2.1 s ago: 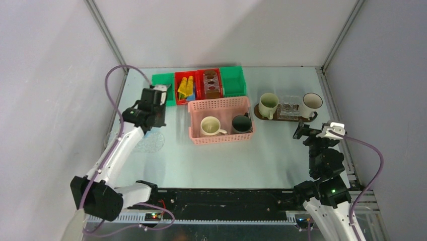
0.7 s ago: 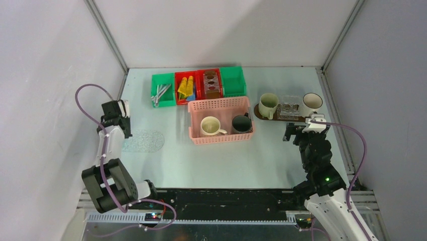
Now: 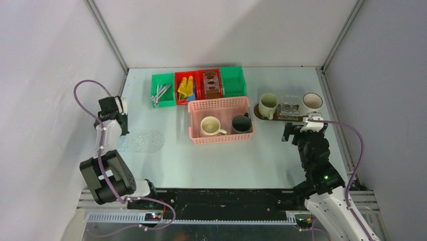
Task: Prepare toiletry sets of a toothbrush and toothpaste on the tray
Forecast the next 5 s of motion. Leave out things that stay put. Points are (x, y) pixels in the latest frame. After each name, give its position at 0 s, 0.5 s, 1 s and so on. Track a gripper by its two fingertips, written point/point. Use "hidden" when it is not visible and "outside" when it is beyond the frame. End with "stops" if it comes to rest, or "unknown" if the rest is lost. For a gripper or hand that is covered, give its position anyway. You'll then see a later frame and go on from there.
robot's left gripper: (119, 134)/(121, 134) (117, 134)/(120, 133) (117, 134)/(118, 133) (116, 133)/(118, 133) (113, 133)/(121, 133) (106, 124)/(125, 123) (124, 114)/(145, 108) (164, 121)/(170, 116) (192, 117)/(202, 110) (212, 118)/(223, 111) (213, 123)/(221, 116)

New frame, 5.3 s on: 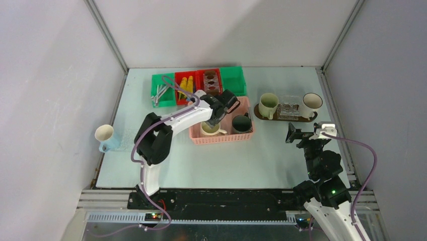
pale yellow mug: (211, 127) (209, 125) (207, 123) (204, 120) hidden (143, 117) (136, 126) (131, 132) (130, 134) stops
robot's left gripper: (212, 122)/(218, 115) (207, 120)/(211, 113) (208, 115)/(208, 115) (210, 109)/(210, 109) (204, 98)/(204, 98) (172, 100)/(172, 100) (144, 124)/(144, 124) (140, 132)/(141, 132) stops

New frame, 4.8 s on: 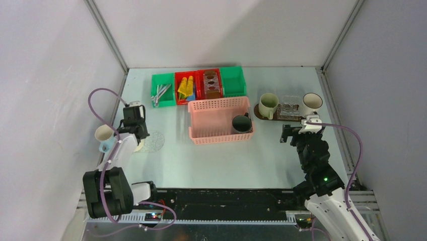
robot's left gripper: (140, 134)/(141, 134) (139, 132)/(140, 132) (136, 129)/(139, 129) (128, 127)/(142, 124) (143, 111)/(163, 109) (141, 110)/(163, 107) (142, 119)/(163, 118) (143, 122)/(165, 122) (146, 123)/(167, 123) stops
robot's right gripper: (284, 125)/(306, 124) (283, 125)/(306, 124) (283, 125)/(306, 124) (282, 125)/(305, 124) (280, 126)/(303, 124) (270, 118)/(291, 112) (256, 117)/(269, 101) (245, 119)/(249, 102) (237, 125)/(236, 109) (235, 121)/(234, 113) (235, 118)/(235, 117)

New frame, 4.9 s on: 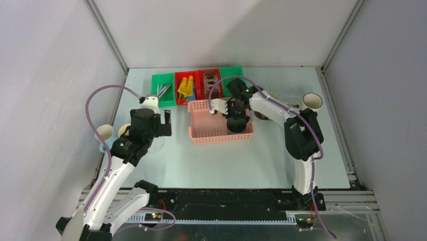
dark gray mug: (237, 124) (233, 119) (232, 109) (228, 110) (226, 111) (225, 114) (222, 115) (213, 118) (185, 118) (168, 127) (158, 136)
robot's left gripper: (147, 123)/(168, 123) (148, 123)/(169, 121) (159, 124)/(178, 118) (174, 113)/(193, 108) (198, 111)/(215, 108) (210, 111)/(222, 110) (215, 112)/(215, 112) (204, 113)/(204, 113) (174, 112)/(174, 112) (152, 132)/(152, 132) (147, 136)/(147, 136)
robot's right gripper: (235, 118)/(235, 117) (235, 113)/(236, 112) (240, 104)/(241, 104) (239, 109)/(239, 109) (238, 109)/(239, 110) (236, 115)/(237, 115) (233, 116)/(234, 116) (222, 108)/(233, 110) (232, 99)/(253, 101) (270, 109)/(291, 110) (282, 115)/(305, 115)

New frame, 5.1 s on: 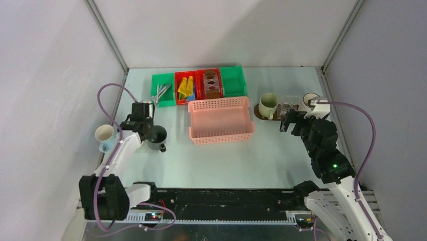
robot's left gripper: (147, 135)/(147, 135) (140, 134)/(146, 133) (138, 131)/(152, 128) (153, 129)/(162, 125) (159, 127)/(159, 127) (158, 129)/(158, 129) (157, 131)/(157, 131) (157, 132)/(157, 132) (158, 132)/(160, 132) (152, 129)/(163, 128) (140, 121)/(161, 118)

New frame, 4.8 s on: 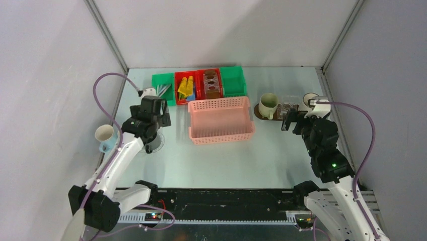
robot's left gripper: (143, 122)/(164, 119) (138, 112)/(159, 107) (153, 95)/(173, 91) (166, 94)/(183, 88) (188, 79)/(203, 74) (200, 87)/(212, 84) (202, 87)/(212, 85) (199, 90)/(209, 87) (200, 89)/(210, 87) (206, 89)/(209, 88) (207, 88)/(208, 87)
robot's right gripper: (284, 113)/(307, 113) (290, 111)/(313, 113) (298, 117)/(322, 121) (298, 117)/(323, 120) stops

